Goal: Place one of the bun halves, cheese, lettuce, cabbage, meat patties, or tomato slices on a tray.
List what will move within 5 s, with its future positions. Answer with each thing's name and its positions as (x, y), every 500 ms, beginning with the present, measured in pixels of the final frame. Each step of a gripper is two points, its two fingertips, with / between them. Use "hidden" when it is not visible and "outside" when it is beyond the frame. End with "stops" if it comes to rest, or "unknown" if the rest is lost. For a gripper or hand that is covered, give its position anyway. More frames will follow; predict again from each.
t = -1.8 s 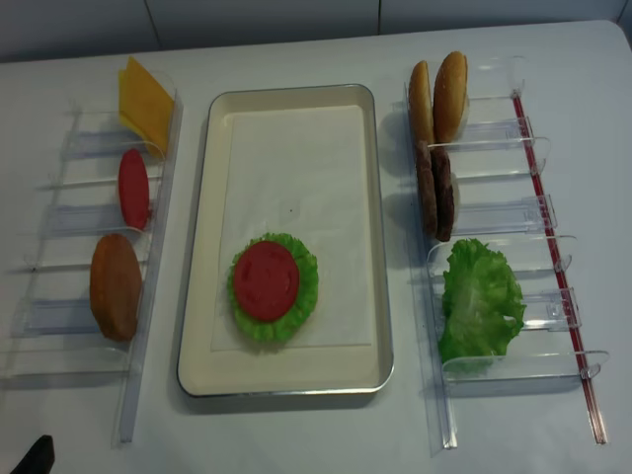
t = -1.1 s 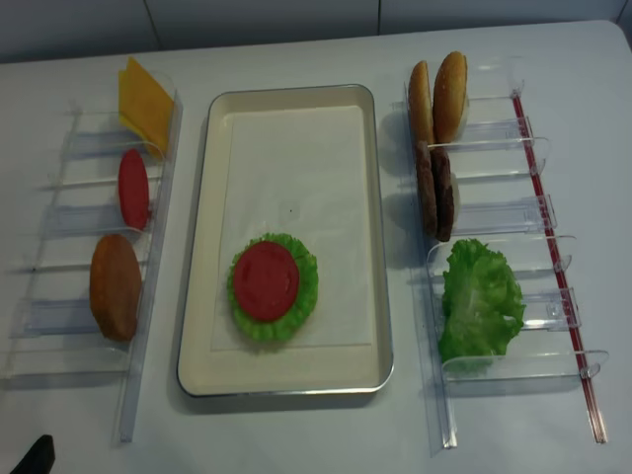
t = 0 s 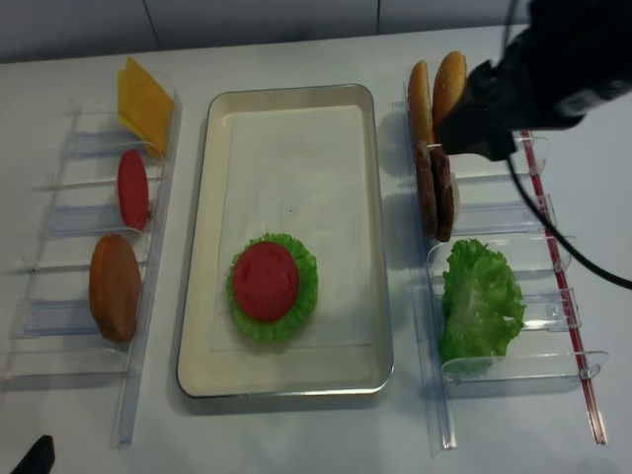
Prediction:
brown meat patty: (427, 190) (427, 190) (427, 190) (427, 190) (422, 182) (409, 164) (396, 146) (339, 172) (289, 230) (270, 254) (265, 264)
right gripper: (443, 144)/(490, 155) (411, 158)/(455, 156) (389, 163)/(433, 155) (399, 168)/(434, 164) (402, 161)/(430, 161) (394, 137)/(415, 140) (387, 112)/(400, 120) (343, 142)/(352, 151) (296, 199)/(304, 209) (276, 223)/(283, 234) (271, 233)/(278, 243)

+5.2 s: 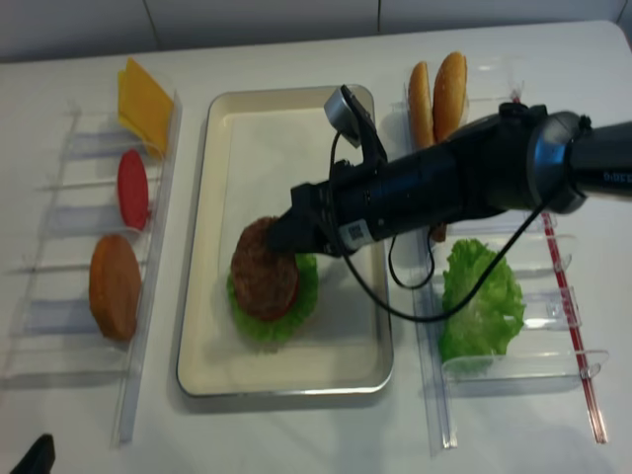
brown meat patty: (264, 268) (268, 266) (275, 275) stops
right gripper: (270, 236)/(278, 246) (274, 234)/(282, 244) (265, 233)/(286, 248) (264, 235)/(286, 250) (275, 223)/(298, 239) (312, 180)/(347, 198) (424, 135)/(455, 155) (544, 150)/(582, 191) (609, 243)/(630, 284) outside outside

